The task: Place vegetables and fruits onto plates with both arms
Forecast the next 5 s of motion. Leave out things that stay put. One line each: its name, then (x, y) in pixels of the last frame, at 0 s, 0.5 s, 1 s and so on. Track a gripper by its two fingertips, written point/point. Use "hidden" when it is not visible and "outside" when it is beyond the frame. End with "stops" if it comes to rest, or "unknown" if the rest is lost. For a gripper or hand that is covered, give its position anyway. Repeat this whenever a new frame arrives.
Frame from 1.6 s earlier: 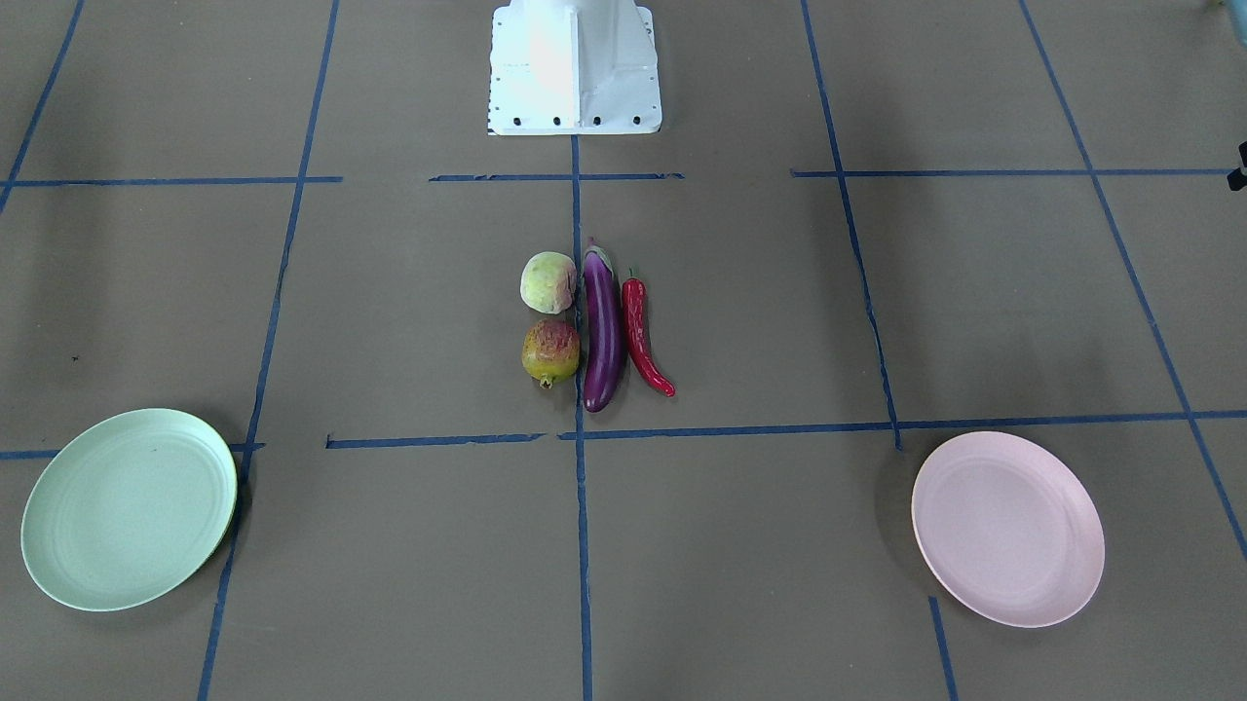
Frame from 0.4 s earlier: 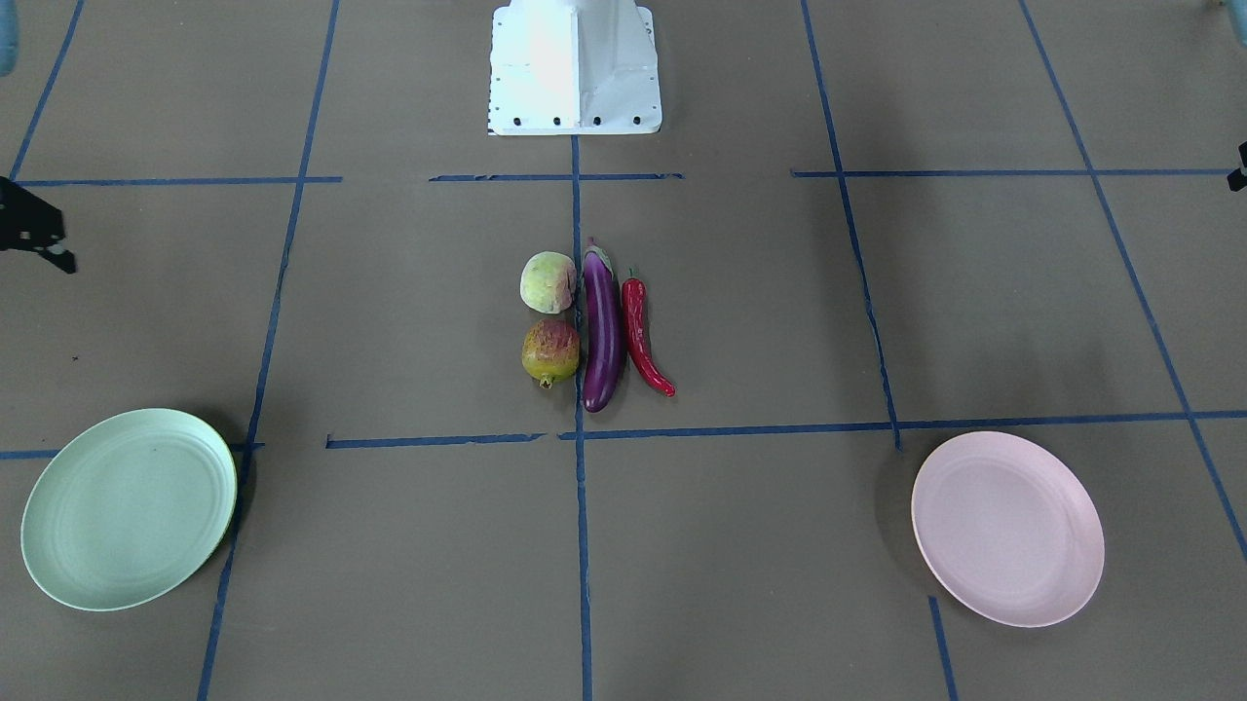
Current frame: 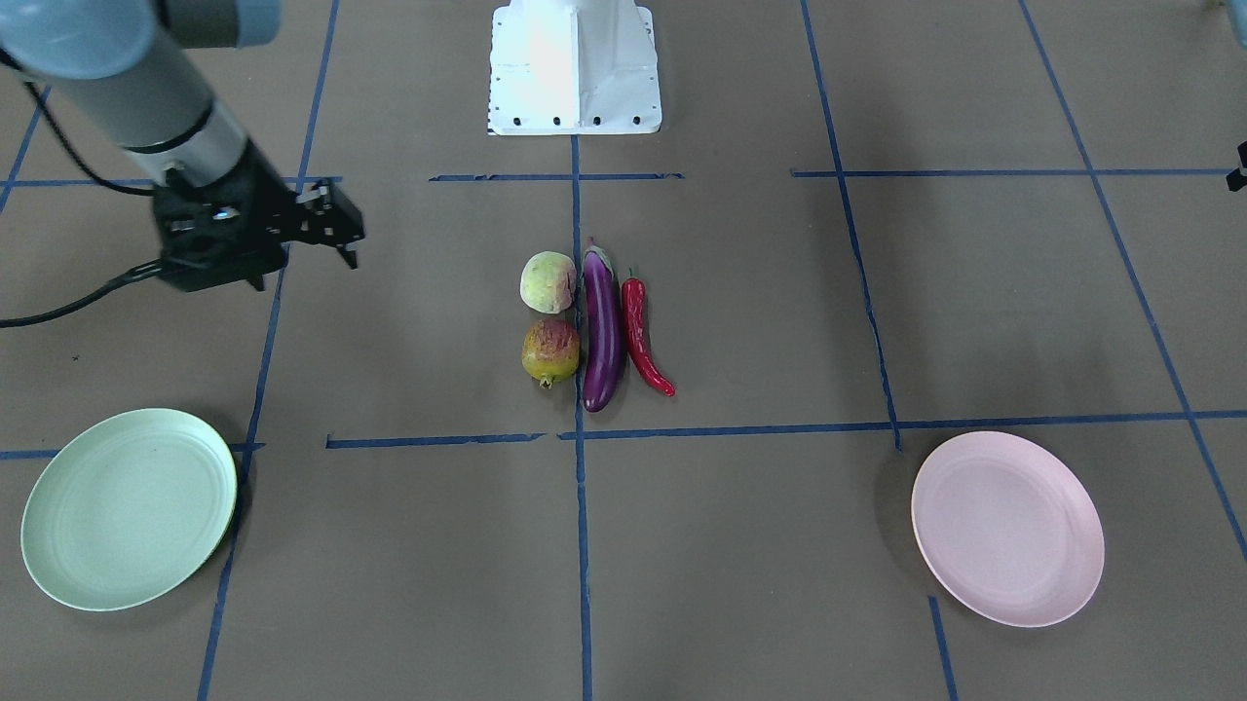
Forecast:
pale green-pink peach: (549, 282) (549, 282) (549, 282) (541, 285) (473, 304) (404, 324) (283, 378) (131, 455) (118, 468) stops
robot's right gripper: (347, 264)/(261, 285) (528, 250)/(451, 254) (579, 276)/(509, 277) (585, 288)/(520, 286) (577, 282)/(529, 281) (498, 289)/(442, 291) (291, 378)/(225, 391) (156, 449)/(93, 468) (151, 460)/(74, 486) (237, 443)/(154, 468) (478, 384)/(403, 398)

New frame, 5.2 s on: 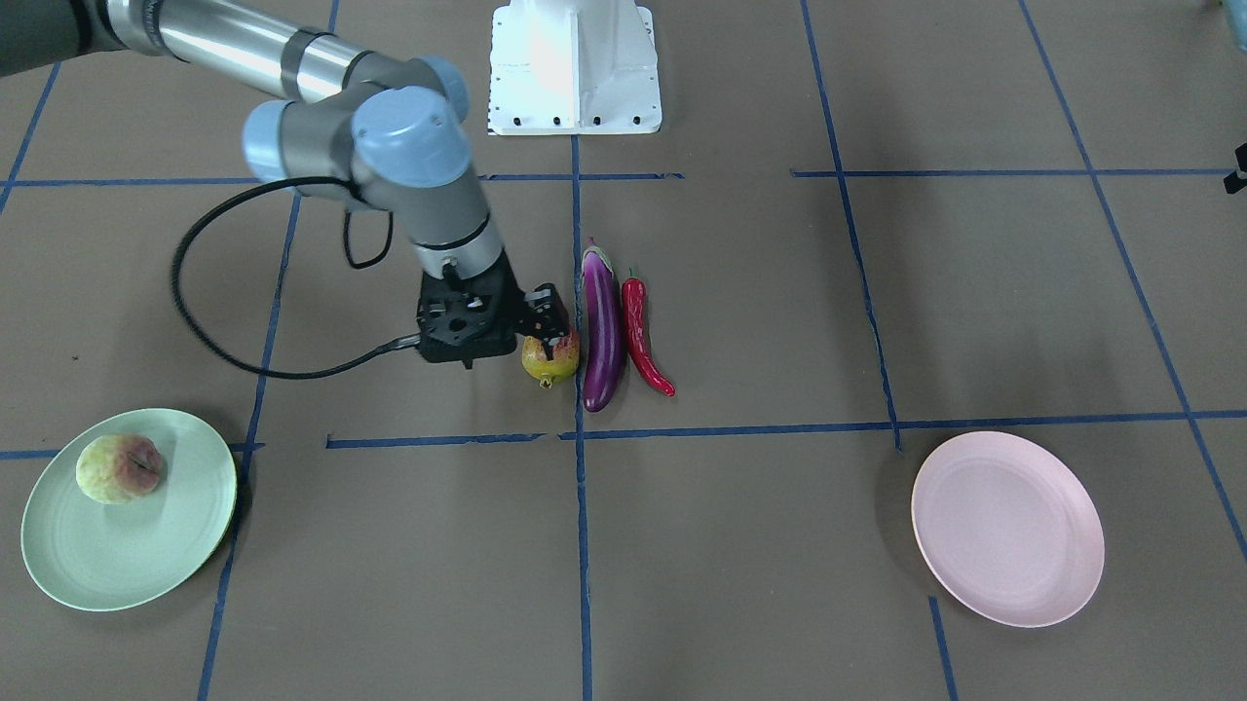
red-yellow pomegranate: (551, 352) (551, 352) (533, 364) (465, 406) (397, 449) (311, 463) (223, 477) (181, 483) (178, 488) stops
robot's left gripper: outside/(1225, 186) outside/(1225, 186) outside/(1225, 185) outside/(1225, 185) outside/(1224, 185) outside/(1224, 185) outside/(1224, 185) outside/(1225, 187) outside/(1241, 222) (1242, 282)/(1162, 268) (954, 296)/(882, 283)
robot's right gripper: (543, 361)/(469, 369) (593, 338)/(521, 339) (583, 352)/(519, 352) (580, 362)/(526, 362) (441, 435)/(379, 443) (211, 477)/(143, 497) (195, 477)/(107, 504) (116, 488)/(22, 514) outside outside outside

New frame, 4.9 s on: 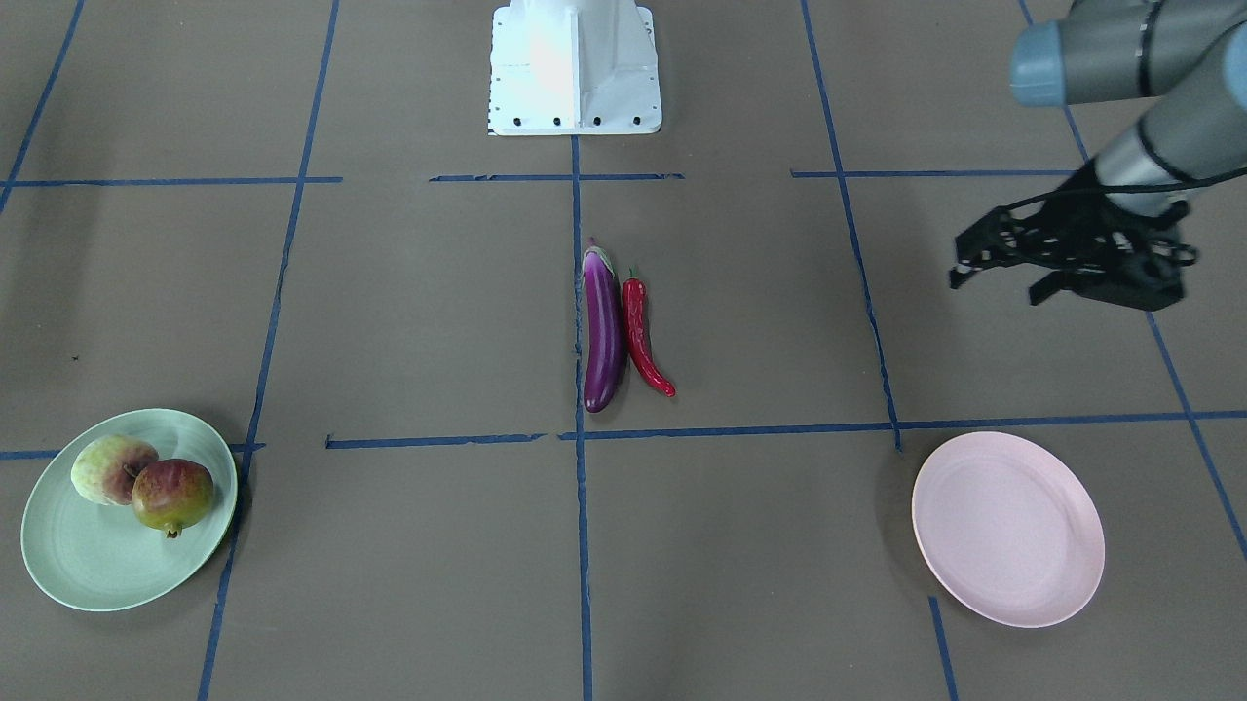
purple eggplant: (602, 329) (602, 329) (602, 329) (602, 329) (602, 329) (668, 364) (765, 415) (877, 475) (995, 538) (1005, 540) (1010, 538)
robot's left gripper: (1019, 299)/(946, 284) (763, 293)/(693, 290) (656, 298)/(588, 304) (634, 289)/(568, 295) (616, 275)/(561, 280) (602, 286)/(578, 289) (692, 335)/(667, 340) (924, 432)/(902, 439) (987, 470)/(948, 479) (975, 440)/(903, 453) (784, 358)/(714, 369)

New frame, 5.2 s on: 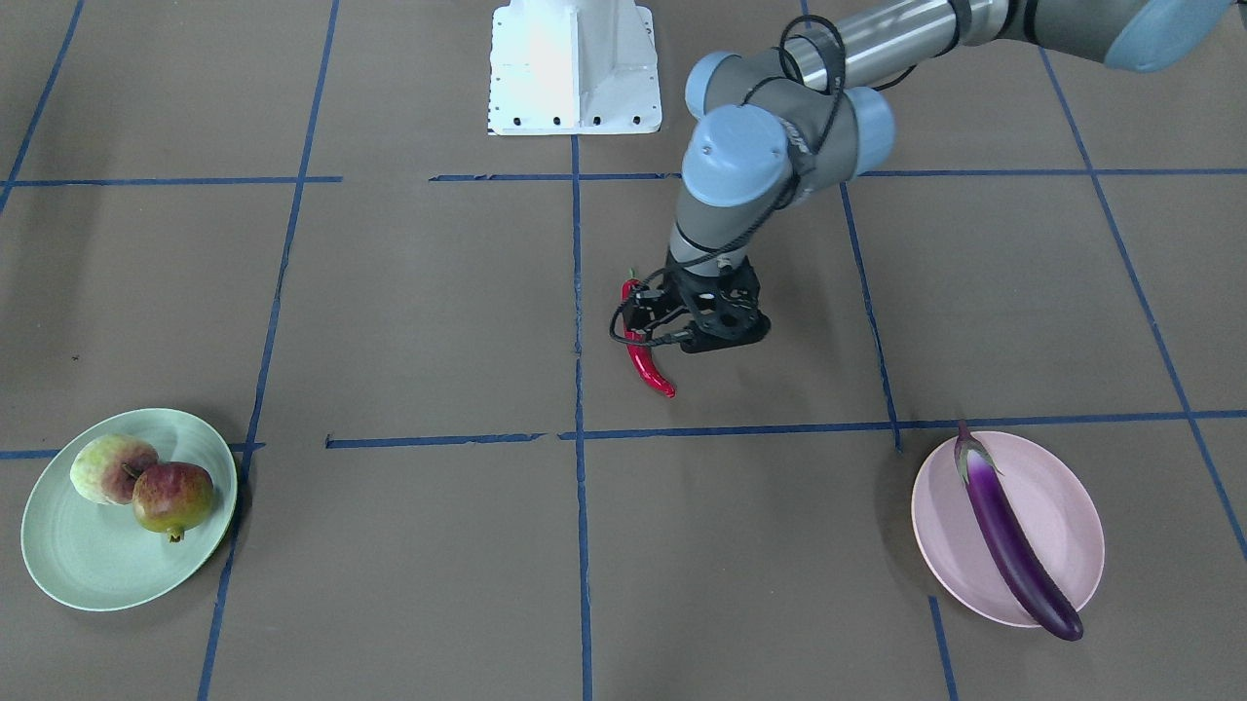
red chili pepper: (641, 339) (656, 349) (671, 358) (729, 395) (847, 470) (953, 537) stops
robot's left gripper: (716, 331)/(648, 343) (649, 304)/(598, 313) (635, 310)/(613, 314) (729, 365)/(711, 370) (946, 458)/(926, 463) (1003, 478)/(960, 485) (1159, 440)/(1076, 432) outside outside outside outside

